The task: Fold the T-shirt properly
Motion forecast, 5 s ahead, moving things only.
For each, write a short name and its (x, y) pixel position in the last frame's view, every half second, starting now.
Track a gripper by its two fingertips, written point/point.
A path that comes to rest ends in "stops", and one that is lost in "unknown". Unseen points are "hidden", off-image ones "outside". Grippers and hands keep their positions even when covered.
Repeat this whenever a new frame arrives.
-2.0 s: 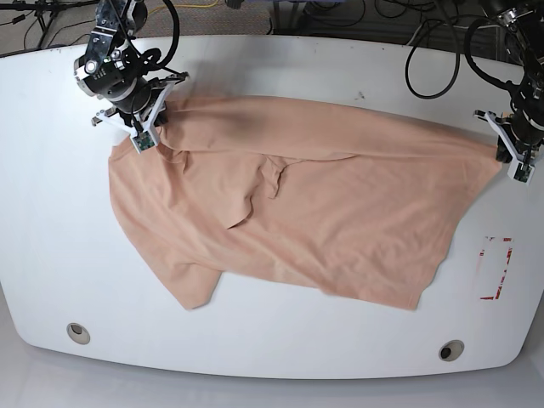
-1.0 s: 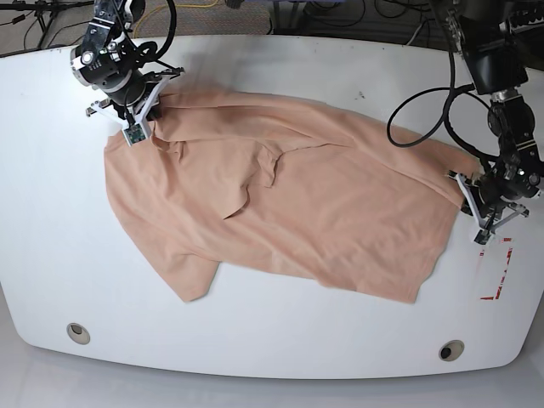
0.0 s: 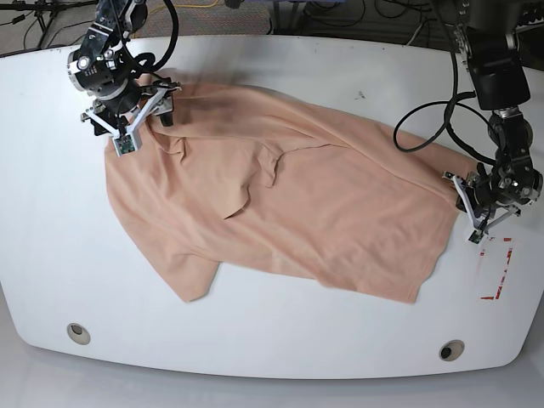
robot's left gripper: (460, 210)/(459, 209) (459, 210)/(459, 210) (460, 210)/(459, 210) (457, 203)/(456, 203) (456, 202)/(456, 202) (455, 203)/(454, 202) (466, 213)/(447, 204) (470, 232)/(449, 224) (502, 236)/(481, 232) (505, 222)/(484, 218) (478, 208)/(457, 202)
robot's right gripper: (166, 126)/(132, 134) (172, 140)/(139, 147) (160, 141)/(158, 141) (153, 130)/(152, 130) (120, 114)/(119, 114) (121, 116)/(108, 117) (129, 123)/(100, 125) (148, 106)/(120, 107) (152, 100)/(118, 101) (157, 89)/(126, 88) (146, 91)/(138, 91)

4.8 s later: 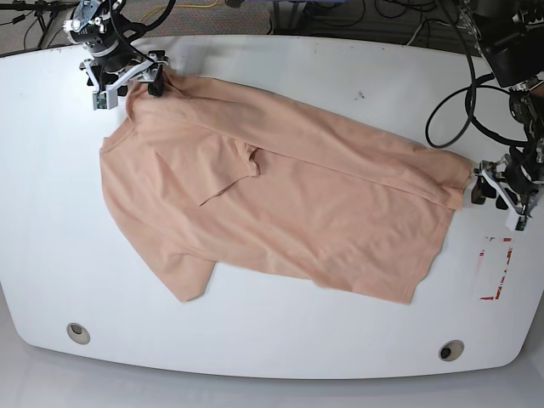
peach T-shirt: (276, 183) (273, 182) (273, 182) (272, 182) (283, 172) (293, 157) (295, 147) stops
robot's left gripper: (493, 209)/(473, 204) (468, 205)/(448, 198) (465, 189)/(446, 183) (447, 187)/(446, 186) (472, 154)/(470, 153) (486, 107)/(484, 106) (487, 96)/(476, 91) (502, 112)/(481, 103) (509, 132)/(488, 123) (480, 106)/(460, 98) (474, 92)/(462, 87)
robot's right gripper: (155, 92)/(128, 91) (144, 93)/(139, 93) (145, 93)/(139, 93) (144, 97)/(139, 97) (143, 95)/(140, 96) (140, 87)/(137, 88) (140, 79)/(135, 81) (149, 89)/(112, 103) (148, 112)/(122, 121) (139, 84)/(130, 86) (138, 69)/(130, 71)

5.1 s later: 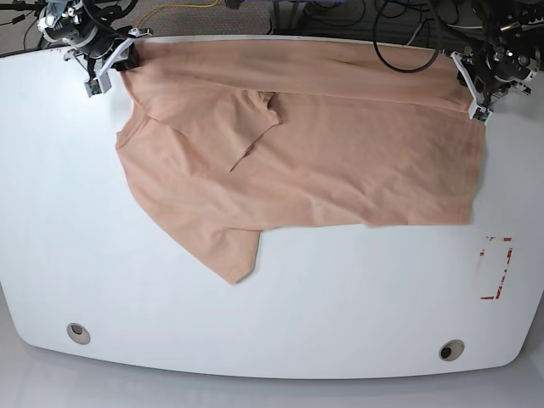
robot's left gripper: (477, 92)/(465, 87) (481, 96)/(470, 91) (488, 117)/(477, 112) (514, 163)/(501, 159) (505, 203)/(493, 200) (504, 223)/(492, 221) (504, 220)/(493, 219) (502, 221)/(491, 219) (479, 221)/(469, 221) (484, 221)/(461, 222) (460, 222)/(456, 221)
robot's right gripper: (132, 69)/(124, 71) (120, 78)/(112, 80) (126, 115)/(118, 118) (132, 148)/(111, 153) (131, 185)/(99, 190) (148, 219)/(119, 220) (165, 221)/(137, 222) (179, 221)/(152, 221) (168, 216)/(166, 216) stops

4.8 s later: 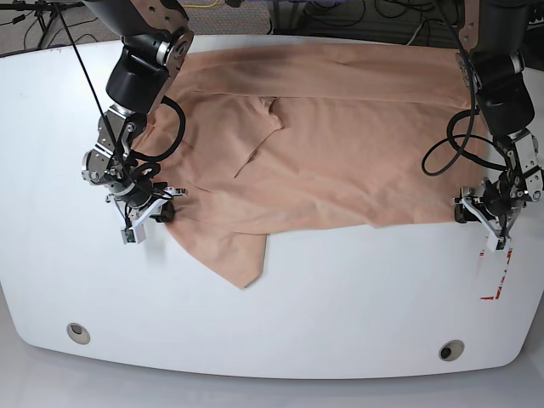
peach T-shirt: (299, 147) (298, 147) (295, 153) (294, 157) (300, 150) (304, 138) (305, 130) (305, 129) (307, 130) (308, 136) (309, 141)
robot's left gripper: (476, 222)/(458, 221) (451, 222)/(448, 221) (450, 238)/(449, 237) (464, 253)/(464, 253) (487, 243)/(486, 243) (494, 210)/(493, 209) (489, 188)/(488, 188) (482, 176)/(481, 175) (482, 175)/(481, 175) (490, 224)/(489, 224) (484, 250)/(483, 249)
robot's right gripper: (168, 217)/(167, 217) (167, 217)/(165, 217) (151, 227)/(150, 227) (129, 224)/(127, 224) (125, 211)/(123, 211) (129, 184)/(127, 185) (131, 166)/(129, 166) (133, 151)/(131, 151) (134, 144)/(133, 145) (133, 154)/(132, 155) (132, 159)/(131, 160)

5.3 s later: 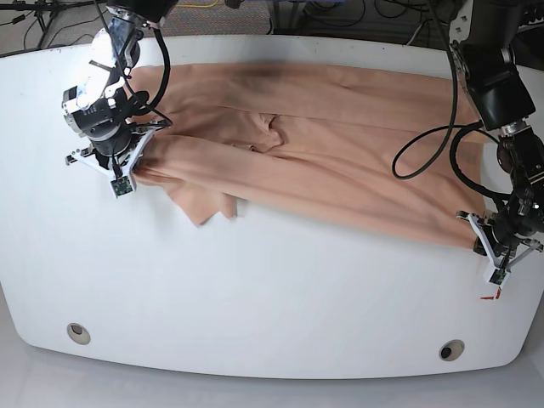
peach T-shirt: (309, 145) (309, 142) (310, 137) (310, 127) (308, 121) stops
robot's left gripper: (479, 253)/(478, 253) (483, 251)/(482, 250) (482, 244)/(481, 244) (499, 192)/(499, 191) (493, 165)/(492, 164) (503, 169)/(482, 159) (509, 205)/(487, 196) (483, 206)/(462, 201) (463, 203)/(443, 198) (448, 202)/(446, 202) (461, 204)/(460, 203)
robot's right gripper: (131, 168)/(129, 169) (132, 163)/(131, 163) (133, 154)/(132, 154) (134, 143)/(132, 143) (130, 137)/(129, 137) (142, 131)/(117, 138) (153, 151)/(115, 161) (156, 155)/(118, 165) (155, 157)/(117, 167) (154, 161)/(116, 170) (156, 190)/(118, 198)

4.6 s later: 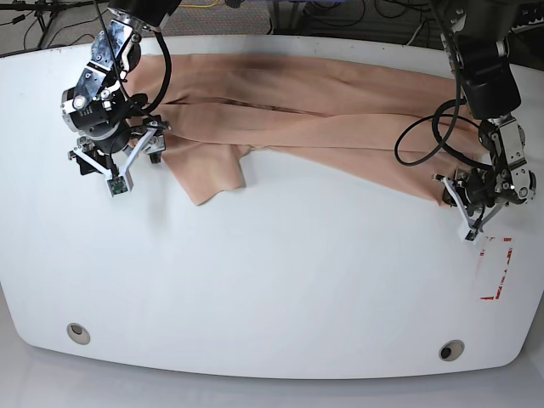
peach T-shirt: (307, 120) (308, 121) (309, 122) (310, 124) (314, 125) (319, 129) (324, 134) (329, 135) (330, 131) (331, 128) (329, 126)
robot's left gripper: (448, 203)/(446, 202) (462, 205)/(460, 205) (462, 207)/(460, 206) (462, 207)/(460, 206) (470, 207)/(468, 206) (473, 209)/(471, 209) (499, 216)/(497, 216) (511, 204)/(509, 203) (517, 196)/(515, 196) (518, 183)/(516, 183) (513, 158)/(512, 158)
robot's right gripper: (153, 164)/(116, 172) (165, 191)/(123, 199) (201, 191)/(158, 198) (215, 186)/(176, 192) (218, 190)/(212, 192) (211, 195)/(210, 195) (180, 205)/(179, 205) (186, 180)/(185, 181) (191, 160)/(190, 160) (177, 144)/(176, 144) (177, 132)/(176, 132)

